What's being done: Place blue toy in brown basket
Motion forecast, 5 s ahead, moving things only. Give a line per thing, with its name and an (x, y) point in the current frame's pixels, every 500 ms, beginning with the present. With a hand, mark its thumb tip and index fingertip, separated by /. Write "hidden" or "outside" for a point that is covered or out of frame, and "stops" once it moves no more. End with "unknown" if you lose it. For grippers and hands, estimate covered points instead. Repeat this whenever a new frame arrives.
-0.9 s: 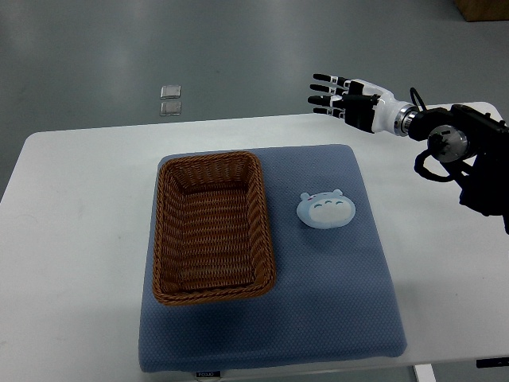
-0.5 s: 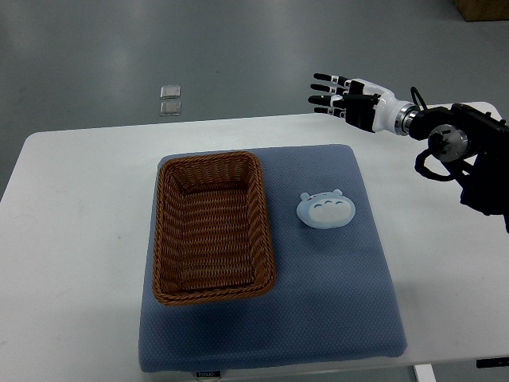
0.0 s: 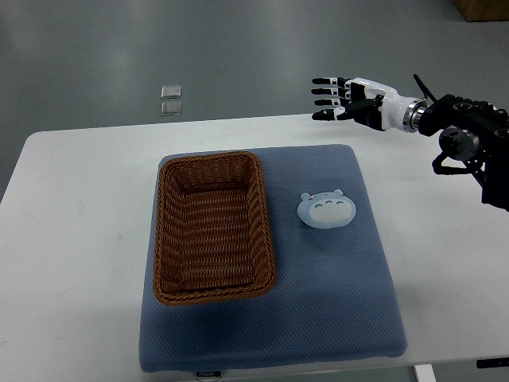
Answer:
light blue plush toy: (326, 210) (326, 210) (326, 210) (326, 210) (326, 208) (324, 201) (291, 167) (245, 169) (203, 205) (200, 208) (200, 208)
white and black robot hand: (313, 117)/(313, 81) (333, 147)/(311, 100) (336, 198)/(306, 148) (330, 225)/(300, 175) (329, 227)/(303, 185) (326, 211)/(311, 183) (292, 173)/(282, 148) (246, 175)/(235, 150) (203, 209)/(191, 185) (213, 218)/(184, 162) (246, 156)/(238, 104)

